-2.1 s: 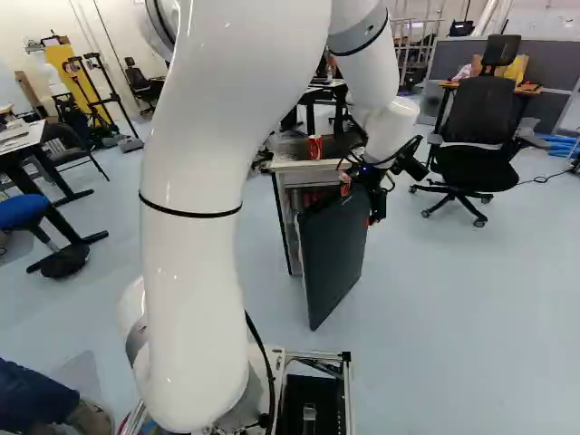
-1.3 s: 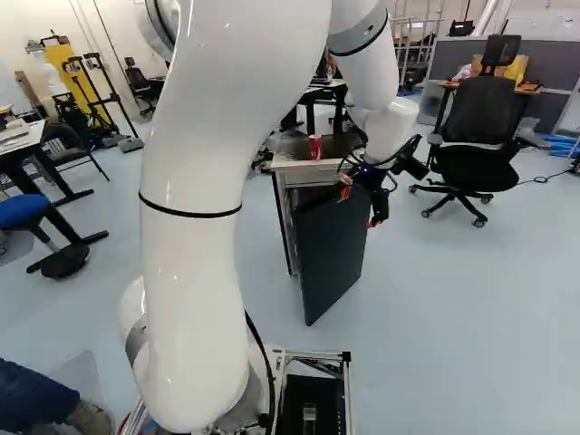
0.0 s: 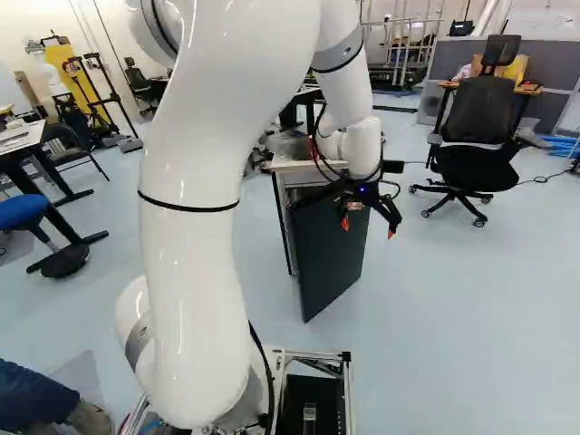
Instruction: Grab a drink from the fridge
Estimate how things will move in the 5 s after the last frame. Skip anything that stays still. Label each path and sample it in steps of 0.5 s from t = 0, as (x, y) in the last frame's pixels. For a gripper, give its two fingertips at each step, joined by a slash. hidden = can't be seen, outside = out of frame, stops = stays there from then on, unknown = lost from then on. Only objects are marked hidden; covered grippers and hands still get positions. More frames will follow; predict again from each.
black fridge door: (331, 243) (331, 243) (331, 243) (330, 241) (326, 236) (324, 232) (324, 230) (324, 228) (324, 227) stops
robot gripper: (347, 230)/(389, 239) (345, 226)/(384, 224) (343, 221)/(380, 208) (334, 217)/(371, 203) (329, 214)/(363, 199) (324, 210)/(357, 196) (321, 208)/(353, 194) (317, 205)/(349, 192) (314, 202)/(344, 189) (310, 200)/(341, 188) (308, 198)/(340, 188)

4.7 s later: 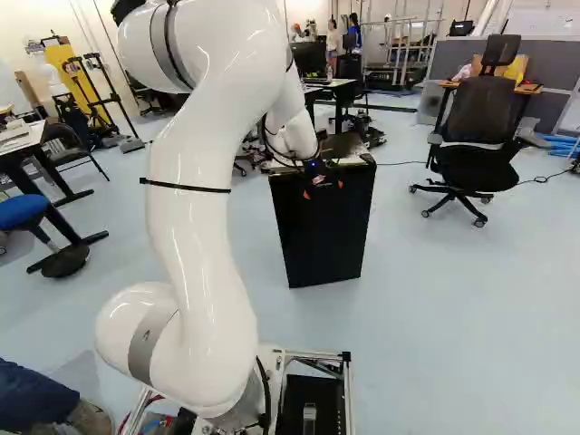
robot gripper: (309, 199)/(341, 188) (307, 198)/(339, 188) (306, 196)/(338, 186) (306, 193)/(337, 183) (306, 193)/(336, 183) (304, 197)/(336, 187) (299, 194)/(333, 183) (288, 181)/(325, 175) (285, 162)/(320, 160) (286, 152)/(320, 152) (291, 150)/(324, 150)

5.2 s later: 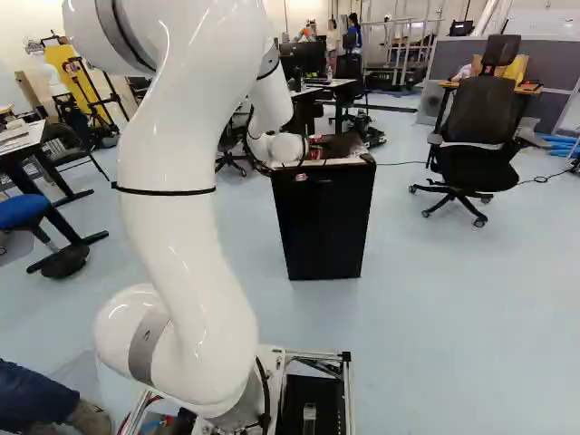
red soda can: (314, 148) (314, 148) (315, 148) (315, 145) (314, 137) (314, 135) (313, 135) (308, 138) (299, 144) (287, 156) (275, 171)
robot gripper: (295, 150)/(326, 150) (302, 148)/(330, 148) (306, 148)/(325, 148) (308, 145)/(324, 145) (307, 138)/(324, 138) (306, 136)/(322, 136) (305, 136)/(321, 136) (300, 139)/(316, 139) (290, 145)/(308, 145) (278, 157)/(297, 157) (266, 172)/(286, 172)

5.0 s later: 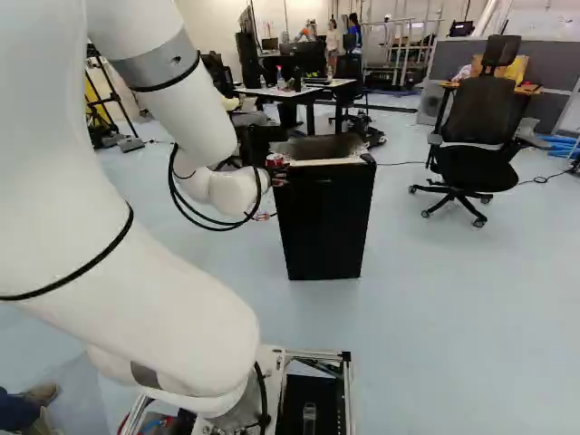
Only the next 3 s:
red soda can: (275, 171) (275, 171) (275, 172) (274, 176) (270, 186) (266, 196) (265, 199)
robot gripper: (266, 172)/(286, 172) (266, 172)/(286, 172) (265, 173)/(286, 173) (264, 177)/(285, 177) (259, 187)/(281, 187) (255, 197)/(278, 197) (253, 200)/(277, 200)

